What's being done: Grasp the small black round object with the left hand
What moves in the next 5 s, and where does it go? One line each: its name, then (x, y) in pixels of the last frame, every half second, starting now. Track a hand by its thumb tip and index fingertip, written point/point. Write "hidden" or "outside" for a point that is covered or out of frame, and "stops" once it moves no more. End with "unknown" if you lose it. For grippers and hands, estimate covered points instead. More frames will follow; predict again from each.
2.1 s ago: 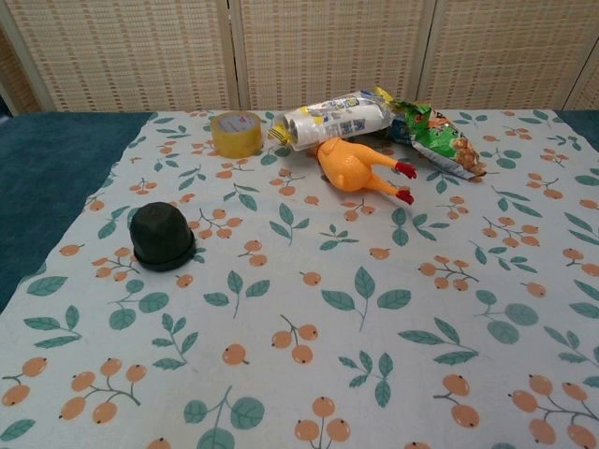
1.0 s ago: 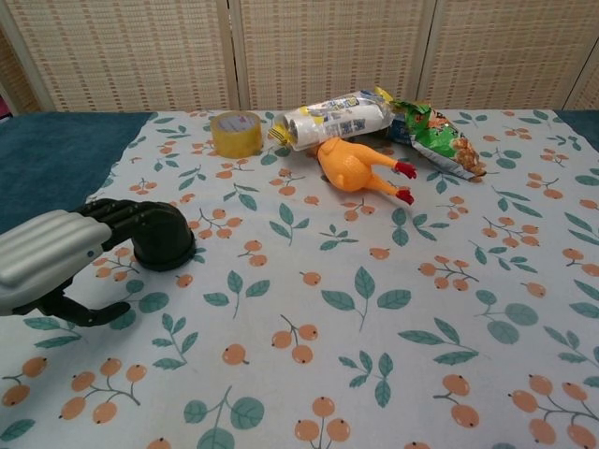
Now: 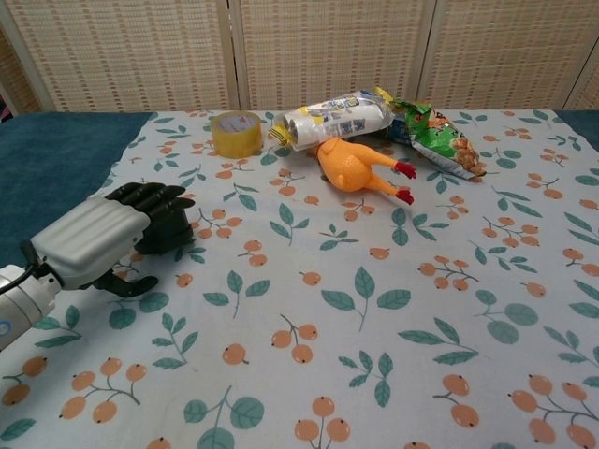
black dice cup: (159, 223) (150, 226) (148, 199) (122, 149) (132, 160) (140, 166) (103, 133) (102, 152) (141, 210) (145, 223) (144, 233)
black round dice tray: (165, 238) (159, 240) (158, 214) (137, 166) (149, 175) (149, 160) (104, 115) (113, 166) (146, 224) (149, 237) (147, 247)
left robot hand: (156, 280)/(194, 203) (148, 263)/(181, 194) (149, 237)/(174, 177) (129, 190)/(150, 123) (135, 196)/(150, 131) (124, 170)/(149, 156) (82, 117)/(131, 153) (99, 183)/(134, 143) (126, 243)/(173, 217) (130, 256)/(180, 222) (129, 269)/(188, 208)

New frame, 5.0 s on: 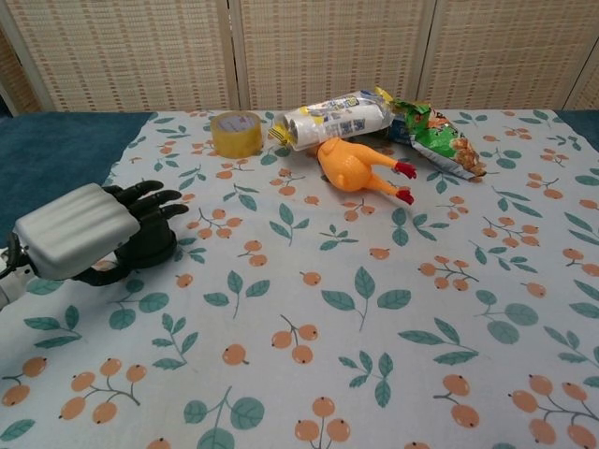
black dice cup: (143, 233) (149, 238) (151, 239) (151, 238) (151, 237) (150, 238) (151, 237) (155, 234) (158, 217) (172, 233) (176, 220)
black round dice tray: (147, 247) (154, 253) (156, 254) (156, 254) (156, 254) (155, 254) (157, 253) (161, 248) (168, 230) (180, 257) (180, 257)
left robot hand: (128, 268)/(187, 209) (137, 272)/(193, 203) (134, 265)/(190, 186) (135, 258)/(187, 191) (140, 257)/(181, 212) (137, 259)/(177, 219) (143, 258)/(178, 216) (146, 255)/(181, 212) (149, 236)/(182, 189) (158, 255)/(198, 194) (156, 249)/(200, 183)

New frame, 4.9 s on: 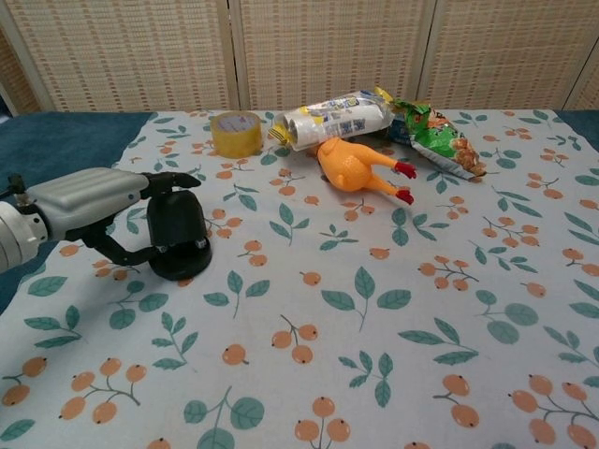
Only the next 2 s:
black dice cup: (176, 220) (175, 220) (174, 217) (155, 223) (146, 226)
black round dice tray: (180, 257) (180, 257) (181, 257) (193, 260) (198, 261)
small white die: (162, 247) (162, 247) (162, 247) (175, 252) (180, 254)
small white die: (171, 241) (171, 241) (171, 241) (183, 245) (188, 247)
small white die: (201, 242) (201, 242) (202, 242) (214, 245) (219, 246)
left robot hand: (156, 251)/(199, 183) (156, 243)/(201, 182) (161, 237)/(194, 195) (136, 219)/(160, 198) (124, 188)/(147, 160)

